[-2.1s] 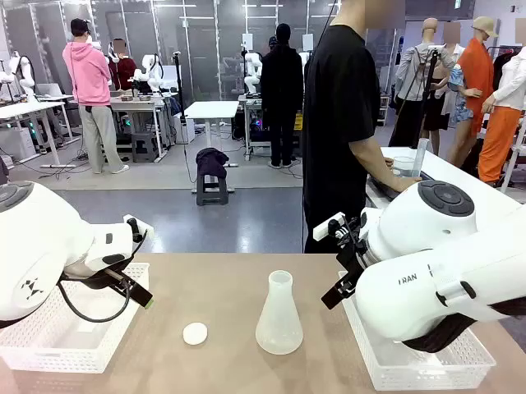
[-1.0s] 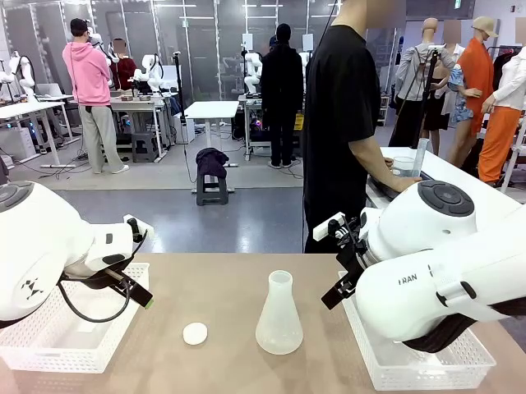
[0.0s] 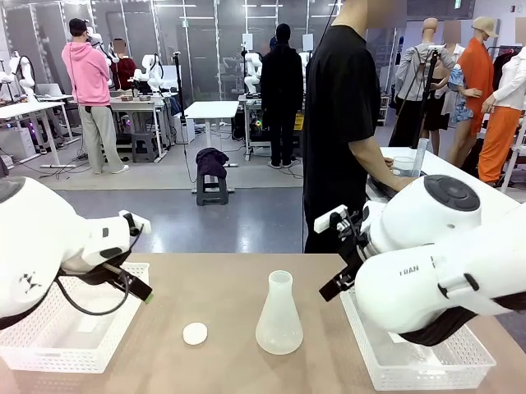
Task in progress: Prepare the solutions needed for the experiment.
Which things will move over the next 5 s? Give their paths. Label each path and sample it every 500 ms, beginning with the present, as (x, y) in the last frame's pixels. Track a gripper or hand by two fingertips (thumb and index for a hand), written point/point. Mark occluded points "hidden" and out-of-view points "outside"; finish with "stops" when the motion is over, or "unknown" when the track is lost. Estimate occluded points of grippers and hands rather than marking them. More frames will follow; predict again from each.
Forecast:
clear graduated cylinder: (418, 163) (418, 163) (418, 163) (418, 163) (418, 163) (405, 159) (359, 162) (307, 168) (254, 173) (218, 181) (210, 192)
clear plastic measuring beaker: (403, 171) (403, 171) (403, 171) (403, 171) (403, 171) (402, 170) (395, 167) (363, 174) (309, 180) (277, 190) (278, 203)
hand on the left: (417, 178)/(422, 183) outside outside (416, 178)/(420, 184) (415, 178)/(419, 184) (401, 176)/(405, 184) (362, 173)/(363, 183) (310, 177)/(310, 191) (260, 180)/(257, 196) (226, 188)/(221, 205) (218, 200)/(213, 219)
hand on the right: (392, 160)/(392, 166) outside (392, 160)/(392, 166) (392, 160)/(392, 166) (392, 160)/(392, 166) (390, 158)/(392, 164) (382, 153)/(386, 160) (355, 159)/(363, 163) (310, 161)/(318, 167) (284, 167)/(291, 175) (286, 178)/(292, 186)
robot's left gripper: (149, 300)/(121, 285) (128, 256)/(100, 258) (69, 197)/(71, 232) (62, 182)/(75, 227) (79, 174)/(90, 219) stops
robot's right gripper: (355, 272)/(326, 292) (366, 245)/(332, 250) (366, 230)/(345, 211) (367, 237)/(355, 200) (364, 236)/(350, 199) (368, 237)/(353, 199) (401, 229)/(378, 219) (401, 200)/(397, 216) (401, 203)/(412, 223) (399, 203)/(409, 222) (386, 225)/(403, 244)

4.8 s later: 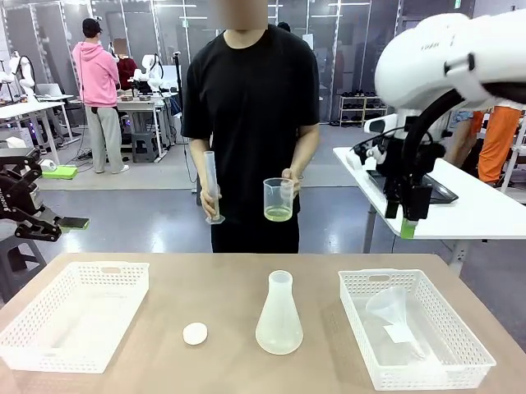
translucent plastic funnel: (393, 314) (393, 314) (393, 314) (393, 314) (393, 314) (393, 314) (394, 314) (396, 315) (399, 314) (395, 280) (390, 225)
clear graduated cylinder: (212, 188) (206, 199) (201, 209) (197, 218) (198, 218) (199, 218) (206, 219) (214, 220) (217, 218) stops
clear plastic measuring beaker: (278, 199) (277, 208) (277, 216) (276, 223) (275, 223) (274, 223) (280, 226) (286, 229) (287, 227) stops
hand on the left: (220, 196)/(215, 214) (215, 207)/(209, 225) (210, 217)/(204, 236) (207, 226)/(200, 245) (209, 226)/(203, 245) (211, 226)/(206, 245) (218, 227)/(214, 246) (225, 228)/(220, 247) (227, 226)/(222, 245) stops
hand on the right: (286, 175)/(293, 183) (285, 182)/(292, 191) (284, 189)/(291, 198) (283, 195)/(291, 204) (281, 195)/(290, 204) (280, 195)/(289, 204) (288, 195)/(296, 206) (295, 197)/(302, 209) (296, 197)/(304, 208) stops
robot's right gripper: (391, 216)/(405, 236) (384, 237)/(400, 257) (386, 262)/(403, 283) (385, 276)/(404, 294) (384, 279)/(404, 293) (384, 286)/(403, 296) (391, 293)/(402, 298) (397, 295)/(398, 295) (401, 294)/(401, 295) (398, 266)/(398, 267) (393, 215)/(394, 216)

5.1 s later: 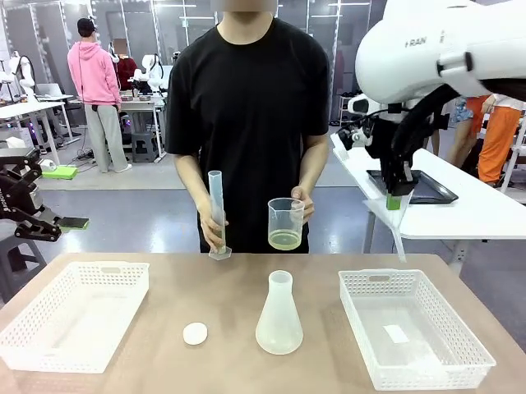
translucent plastic funnel: (390, 213) (387, 197) (386, 196) (362, 192) (304, 188) (264, 192) (269, 204) (274, 219) (275, 231) (274, 242) (275, 255)
robot's right gripper: (393, 205)/(394, 206) (390, 190)/(391, 191) (391, 190)/(391, 192) (379, 189)/(379, 190) (304, 187)/(305, 189) (274, 192)/(275, 193) (280, 205)/(281, 207) (286, 222)/(287, 224) (286, 231)/(287, 233) (283, 245)/(284, 247) (284, 257)/(284, 259)

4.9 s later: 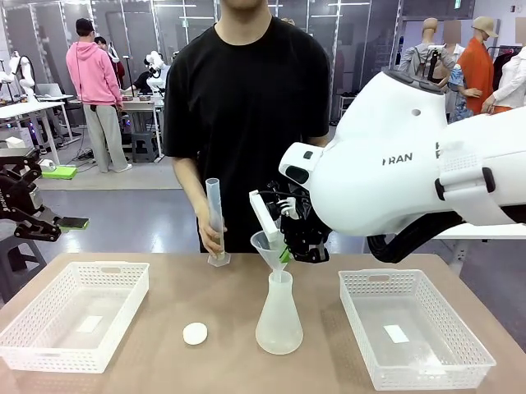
translucent plastic funnel: (274, 253) (278, 265) stops
clear graduated cylinder: (216, 222) (215, 223) (215, 224) (214, 224) (214, 223) (213, 223) (209, 223) (215, 228) (224, 231) stops
clear plastic measuring beaker: (286, 230) (286, 231) (286, 231) (286, 231) (286, 231) (287, 229) (298, 221) (311, 219) (317, 222) stops
hand on the left: (226, 229)/(221, 250) (225, 230)/(220, 250) (225, 230)/(220, 250) (224, 231)/(219, 250) (224, 230)/(219, 250) (223, 230)/(217, 250) (215, 228)/(208, 244) (214, 223)/(208, 243) (218, 221)/(209, 240) stops
hand on the right: (296, 199)/(303, 210) (296, 199)/(303, 210) (296, 199)/(303, 210) (296, 199)/(303, 210) (296, 199)/(303, 210) (297, 197)/(304, 208) (307, 190)/(315, 199) (316, 184)/(323, 196) (311, 192)/(323, 199) (306, 199)/(319, 203) (300, 199)/(315, 204)
robot's right gripper: (284, 255)/(284, 257) (283, 259)/(288, 270) (283, 258)/(288, 270) (283, 258)/(288, 270) (283, 258)/(288, 270) (295, 228)/(301, 241) (368, 225)/(371, 239) (384, 238)/(385, 252) (384, 242)/(383, 255) (363, 243)/(359, 246) (339, 229)/(336, 221)

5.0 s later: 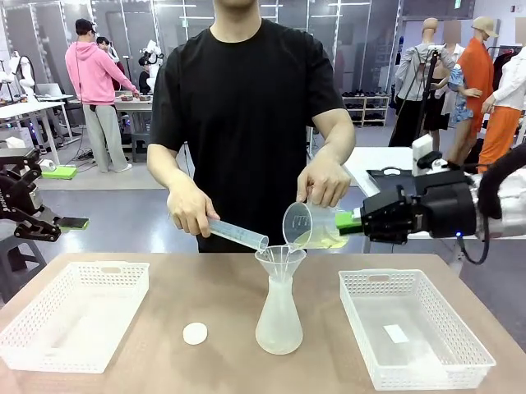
clear graduated cylinder: (221, 228) (221, 225) (221, 224) (221, 222) (222, 220) (223, 217) (224, 217) (227, 218) (225, 218) (211, 214) (210, 212)
clear plastic measuring beaker: (316, 225) (315, 224) (316, 222) (316, 221) (316, 220) (317, 219) (316, 219) (317, 216) (314, 215) (305, 218) (305, 222)
hand on the left: (219, 218)/(208, 236) (219, 215)/(208, 233) (219, 213)/(207, 230) (221, 211)/(207, 228) (224, 209)/(209, 225) (226, 207)/(210, 221) (227, 206)/(211, 220) (225, 207)/(215, 225) (220, 210)/(216, 230) (214, 214)/(210, 233) (218, 217)/(216, 236)
hand on the right: (300, 199)/(315, 204) (297, 198)/(311, 201) (295, 197)/(310, 199) (292, 197)/(307, 198) (287, 200)/(302, 198) (282, 202)/(297, 198) (279, 204)/(294, 199) (296, 192)/(308, 194) (310, 182)/(320, 191) (304, 189)/(313, 197) (304, 197)/(314, 204)
robot's right gripper: (339, 229)/(336, 221) (353, 251)/(352, 242) (387, 273)/(391, 250) (388, 275)/(393, 251) (379, 275)/(384, 245) (376, 268)/(381, 235) stops

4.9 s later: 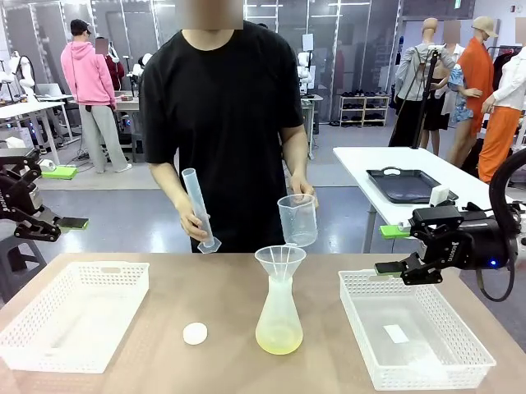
clear graduated cylinder: (200, 211) (250, 218) (301, 224) (352, 231) (360, 251) (367, 268) stops
clear plastic measuring beaker: (298, 220) (334, 232) (370, 244) (407, 256) (405, 276) (404, 292) stops
hand on the left: (209, 217)/(206, 236) (256, 221)/(255, 239) (304, 224)/(304, 243) (351, 228)/(353, 247) (361, 256)/(361, 273) (358, 276)/(355, 291) (300, 268)/(296, 282) (242, 261)/(237, 272) (198, 254)/(191, 264) (201, 254)/(195, 266) (206, 254)/(201, 266)
hand on the right: (298, 195)/(307, 202) (329, 205)/(341, 212) (360, 216)/(374, 223) (390, 226)/(408, 233) (398, 245)/(417, 252) (398, 259)/(416, 266) (364, 254)/(378, 261) (330, 248)/(340, 256) (302, 244)/(308, 252) (305, 245)/(311, 254) (317, 249)/(321, 258)
robot's right gripper: (376, 268)/(381, 235) (376, 268)/(381, 235) (363, 239)/(348, 214) (340, 226)/(313, 210) (335, 223)/(307, 216) (336, 224)/(309, 216) (330, 237)/(303, 233) (320, 245)/(294, 242) (310, 250)/(285, 248) (302, 259)/(286, 257) (296, 259)/(293, 259)

